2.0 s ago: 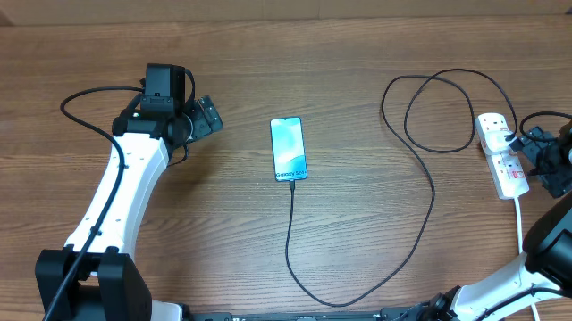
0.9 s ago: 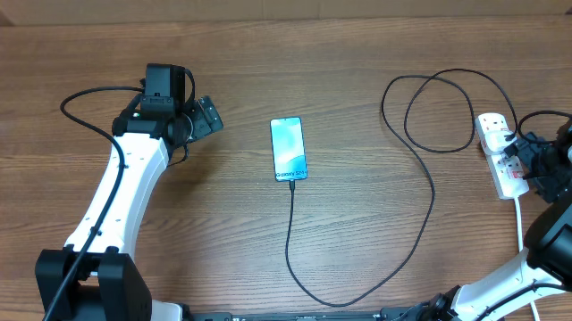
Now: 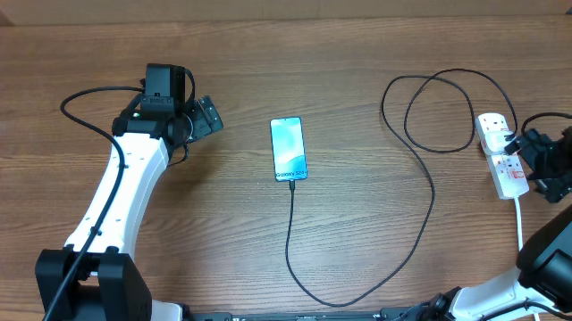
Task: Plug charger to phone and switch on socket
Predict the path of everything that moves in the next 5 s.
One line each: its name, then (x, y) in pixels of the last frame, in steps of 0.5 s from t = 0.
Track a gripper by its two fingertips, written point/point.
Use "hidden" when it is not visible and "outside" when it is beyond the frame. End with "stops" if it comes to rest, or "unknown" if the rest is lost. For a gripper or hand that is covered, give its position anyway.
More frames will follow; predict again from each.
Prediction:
robot's left gripper: (171, 136)/(210, 118) (171, 136)/(210, 118) (171, 136)/(210, 118) (171, 136)/(210, 118) (171, 136)/(210, 118) (171, 136)/(210, 118) (171, 136)/(210, 118) (171, 136)/(210, 118) (150, 119)/(194, 97) (113, 134)/(164, 113) (112, 229)/(161, 204)
robot's right gripper: (507, 154)/(537, 187) (503, 140)/(536, 168) (504, 138)/(539, 165) stops

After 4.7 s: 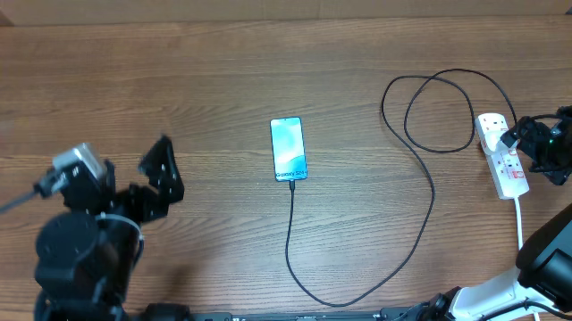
robot's left gripper: (111, 167)/(161, 147) (113, 258)/(162, 232) (91, 234)/(140, 208) (71, 207)/(119, 196) (105, 178)/(149, 176) (133, 178)/(172, 173) (149, 194)/(186, 181) (145, 193)/(190, 183) stops

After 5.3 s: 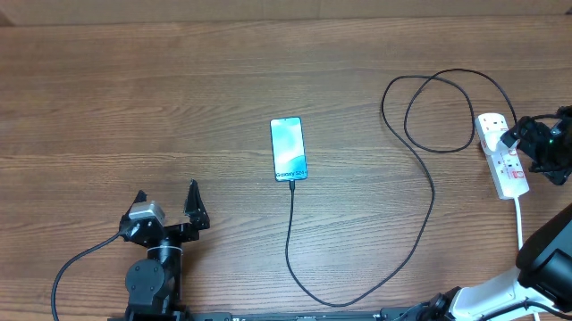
robot's right gripper: (505, 138)/(539, 165) (524, 123)/(563, 150) (544, 110)/outside (523, 104)/(568, 128) (405, 96)/(450, 98) (402, 99)/(449, 100) (403, 118)/(449, 120) (370, 153)/(406, 149) (364, 166)/(398, 159) (367, 165)/(402, 157) (369, 186)/(405, 175)

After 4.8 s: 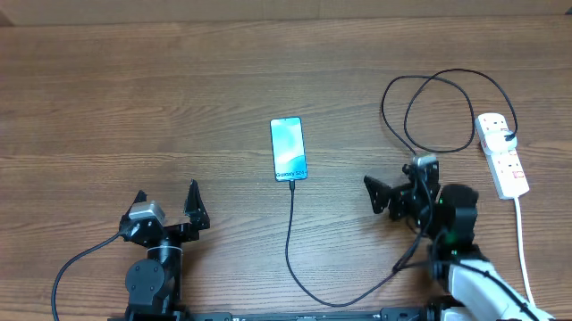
robot's right gripper: (368, 179)/(403, 167) (370, 188)/(407, 177) (372, 192)/(409, 180) (374, 199)/(412, 187) (378, 197)/(417, 183) (382, 194)/(424, 178) (384, 193)/(428, 176) stops

